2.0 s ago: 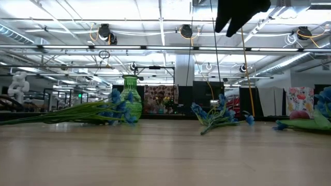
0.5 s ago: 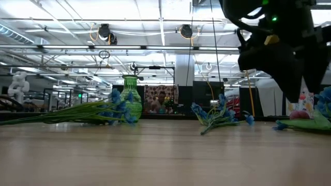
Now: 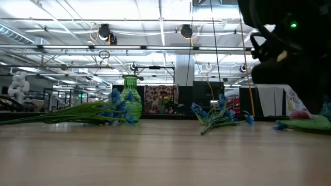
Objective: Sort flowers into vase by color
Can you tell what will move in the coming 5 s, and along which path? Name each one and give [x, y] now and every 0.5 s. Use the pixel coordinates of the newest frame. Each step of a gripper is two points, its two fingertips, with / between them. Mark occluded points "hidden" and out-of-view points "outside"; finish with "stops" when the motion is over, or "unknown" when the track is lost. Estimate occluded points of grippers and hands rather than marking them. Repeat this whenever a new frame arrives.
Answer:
red tulip with green leaves: [313, 122] [313, 122] [313, 122] [312, 123] [311, 123] [300, 124] [279, 112] [241, 72] [207, 39] hidden hidden
blue flower bunch: [322, 113] [322, 113] [322, 113] [321, 113] [320, 114] [304, 116] [287, 118] [284, 117] stops
robot's right gripper: [317, 113]/outside [321, 126]/outside [330, 133]/outside [317, 132]/[322, 129] [323, 136]/outside [320, 144]/[327, 141] [312, 128]/[312, 128] [270, 72]/[270, 72] [207, 14]/[207, 14] outside outside

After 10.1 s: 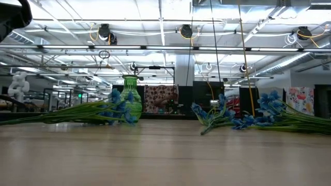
robot's left gripper: outside outside outside outside outside outside [67, 1]/outside [96, 27]/[98, 23] [99, 54]/[101, 52] [92, 82]/[94, 83] [76, 101]/[80, 105]
robot's right gripper: outside outside outside outside outside outside [176, 12]/[181, 9] [162, 22]/[167, 19] [171, 58]/[176, 53] [162, 73]/[168, 69] [154, 62]/[161, 59]

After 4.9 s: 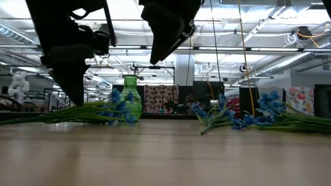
blue flower bunch: [87, 112] [87, 112] [87, 112] [88, 112] [90, 112] [102, 50] [93, 17] [119, 7] [132, 12] [126, 18] [125, 24]
robot's left gripper: [78, 100]/[81, 103] [75, 99]/[84, 104] [64, 113]/[73, 121] [70, 122]/[75, 126] [73, 123]/[73, 123] [87, 67]/[87, 66] outside outside [136, 1]/[136, 0] [131, 19]/[131, 19] [131, 25]/[132, 25]
robot's right gripper: [154, 61]/[161, 59] [154, 62]/[160, 60] [155, 59]/[161, 57] [155, 59]/[161, 57] [155, 59]/[161, 57] [172, 47]/[176, 43] [169, 33]/[173, 30] [168, 35]/[173, 32] [169, 38]/[173, 34] [169, 39]/[173, 35] [166, 39]/[171, 35]

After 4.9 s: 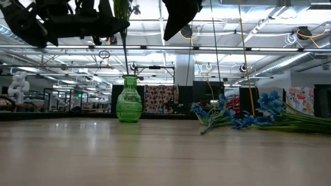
blue flower bunch: [124, 22] [130, 32] [129, 39] [126, 45] stops
robot's left gripper: [129, 21]/[129, 21] [135, 38]/[136, 37] [134, 42]/[138, 40] [130, 49]/[137, 46] [119, 42]/[131, 36] [107, 25]/[117, 15] outside outside outside outside outside
robot's right gripper: [166, 39]/[171, 34] [166, 40]/[171, 35] [170, 43]/[175, 39] [172, 42]/[176, 38] [172, 43]/[176, 38] [173, 43]/[178, 39] [181, 47]/[188, 44] [181, 51]/[197, 54] [173, 97]/[205, 97] [172, 103]/[205, 104] [199, 113]/[231, 109]

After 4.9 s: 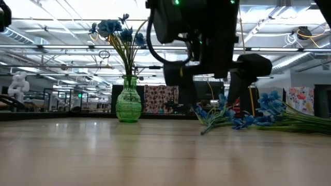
blue flower bunch: [217, 116] [211, 117] [204, 117] [201, 118] [199, 117] [195, 88] [191, 39] hidden hidden hidden hidden
robot's right gripper: [197, 108]/[229, 104] [204, 125]/[231, 122] [206, 125]/[216, 124] [208, 127]/[213, 126] [203, 129]/[210, 127] [203, 109]/[203, 109] [197, 47]/[197, 48] [202, 2]/[203, 2] outside outside outside

